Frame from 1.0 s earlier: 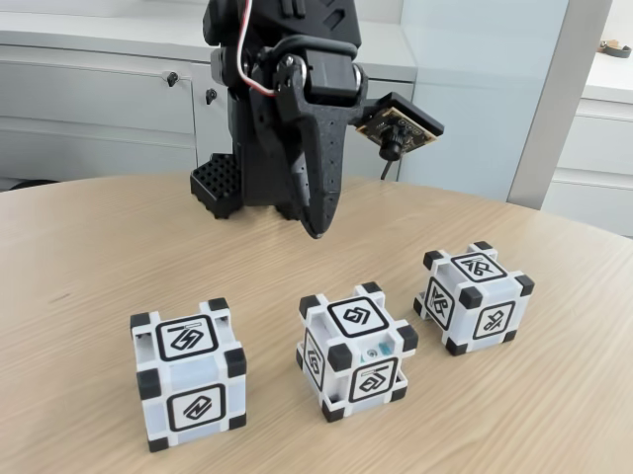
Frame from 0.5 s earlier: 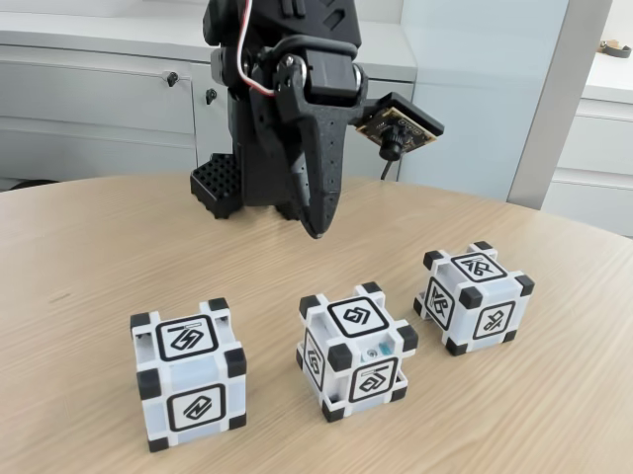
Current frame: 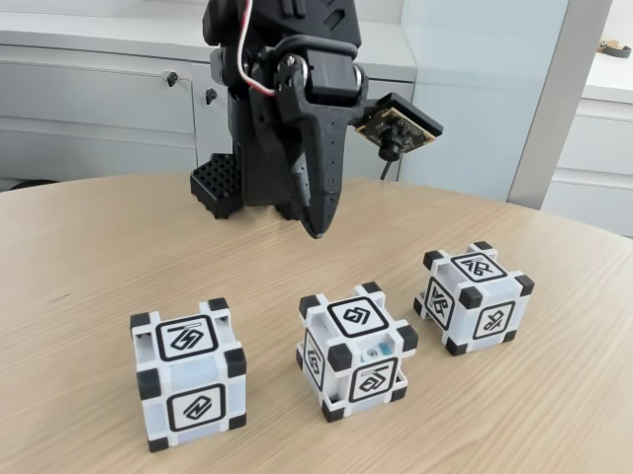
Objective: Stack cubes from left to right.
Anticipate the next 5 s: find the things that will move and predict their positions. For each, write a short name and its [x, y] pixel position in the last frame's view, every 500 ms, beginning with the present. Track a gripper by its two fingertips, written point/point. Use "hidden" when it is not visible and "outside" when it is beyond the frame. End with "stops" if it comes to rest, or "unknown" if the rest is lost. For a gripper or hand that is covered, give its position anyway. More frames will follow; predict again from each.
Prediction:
white cube with black corners and symbols: [474, 297] [474, 297] [474, 297] [474, 297] [474, 297] [475, 249] [441, 172] [230, 188] [190, 246] [183, 289] [172, 309]
black robot gripper: [311, 229]/[318, 237] [324, 176]/[331, 184] [367, 241]/[377, 250] [462, 208]/[569, 244] [425, 253]/[519, 332] [431, 233]/[507, 284] [387, 171]/[478, 195] [220, 200]/[213, 227] [187, 248]/[172, 287] [182, 277]/[168, 326] [186, 235]/[172, 277]

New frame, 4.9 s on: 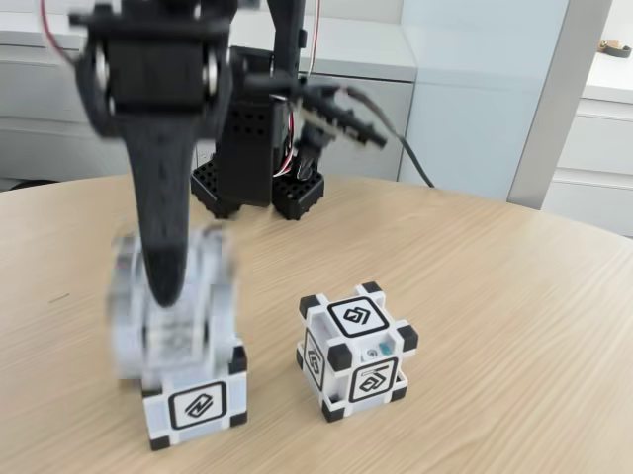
white cube with black corners and teal spots: [356, 351] [356, 351] [353, 347] [352, 305] [354, 174] [165, 80] [164, 139] [130, 155] [145, 210] [150, 219] [150, 219]
black robot gripper: [181, 259]/[166, 305] [205, 142]/[193, 163] [345, 235]/[426, 265] [334, 283]/[370, 338] [321, 157]/[380, 172] [178, 64]/[163, 71] [172, 127]/[157, 145] [145, 140]/[120, 162] [155, 192]/[135, 223] [176, 185]/[162, 214] [263, 155]/[263, 169]

